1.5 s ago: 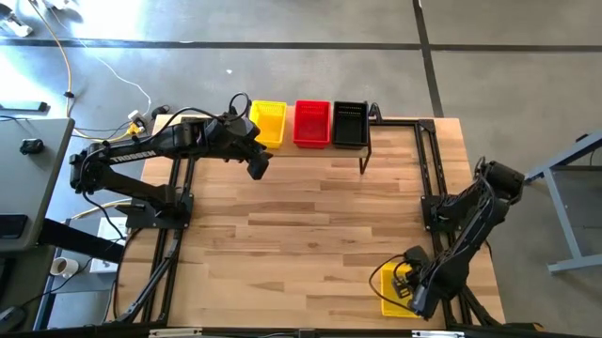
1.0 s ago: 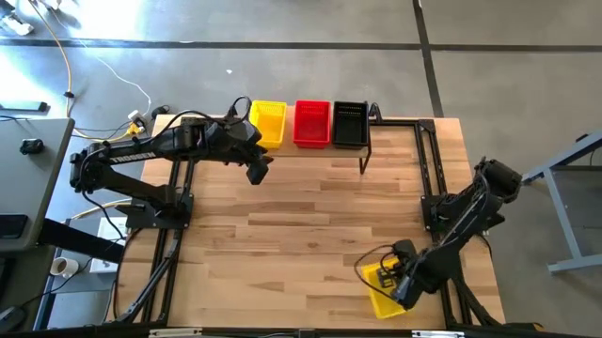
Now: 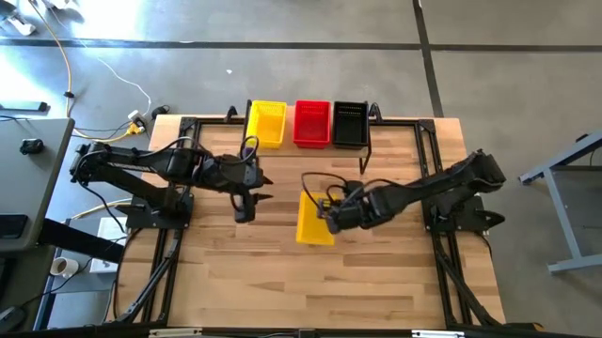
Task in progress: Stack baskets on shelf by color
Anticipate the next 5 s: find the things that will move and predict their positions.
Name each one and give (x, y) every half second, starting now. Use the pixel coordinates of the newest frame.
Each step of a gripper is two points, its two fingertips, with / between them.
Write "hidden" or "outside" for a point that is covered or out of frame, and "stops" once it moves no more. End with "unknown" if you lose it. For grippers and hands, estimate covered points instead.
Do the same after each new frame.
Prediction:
yellow plastic basket: (317, 219) (299, 206) (280, 193) (276, 189) (272, 186) (269, 186) (268, 185) (269, 177) (264, 146) (258, 112) (261, 105)
robot's left gripper: (273, 184)/(273, 195) (269, 190)/(267, 202) (264, 201)/(261, 212) (262, 206)/(257, 216) (266, 202)/(262, 212) (264, 205)/(262, 210) (262, 209)/(262, 210) (262, 203)/(262, 203) (261, 174)/(261, 174) (259, 136)/(259, 136) (260, 130)/(260, 130)
robot's right gripper: (334, 209)/(334, 209) (310, 194)/(310, 194) (299, 184)/(299, 184) (294, 179)/(294, 179) (290, 177)/(290, 177) (285, 178)/(285, 178) (283, 180)/(285, 180) (291, 167)/(299, 166) (308, 140)/(315, 137) (324, 112)/(332, 108) (330, 98)/(337, 94)

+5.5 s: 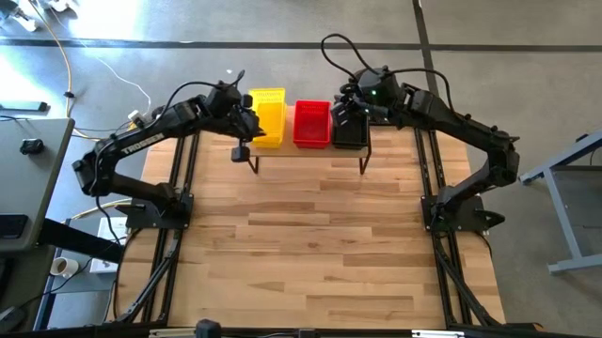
robot's left gripper: (265, 135)/(265, 135) (265, 139)/(265, 139) (266, 137)/(266, 138) (268, 135)/(268, 141) (269, 128)/(269, 136) (263, 134)/(263, 140) (258, 134)/(258, 139) (257, 134)/(257, 140) (252, 129)/(253, 135) (244, 148)/(245, 154) (247, 172)/(247, 178)
robot's right gripper: (335, 97)/(342, 93) (335, 100)/(341, 95) (335, 100)/(341, 96) (335, 100)/(341, 96) (335, 100)/(341, 96) (335, 100)/(341, 96) (335, 100)/(341, 96) (335, 100)/(341, 96) (333, 103)/(340, 99) (322, 130)/(328, 125) (330, 151)/(336, 145)

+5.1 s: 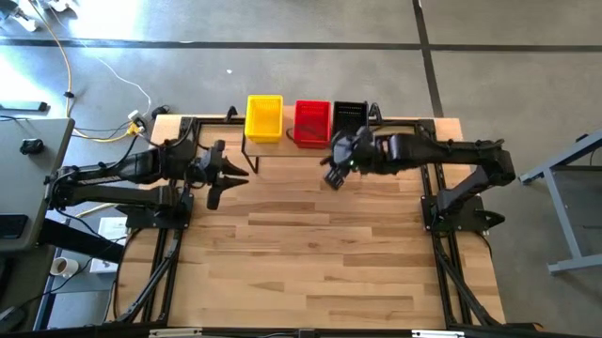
robot's left gripper: (249, 175)/(249, 180) (246, 183)/(245, 189) (242, 189)/(241, 194) (243, 187)/(243, 192) stops
robot's right gripper: (328, 157)/(334, 150) (321, 185)/(325, 178) (336, 178)/(341, 172) (362, 168)/(366, 163) (376, 178)/(378, 172) (376, 185)/(378, 179) stops

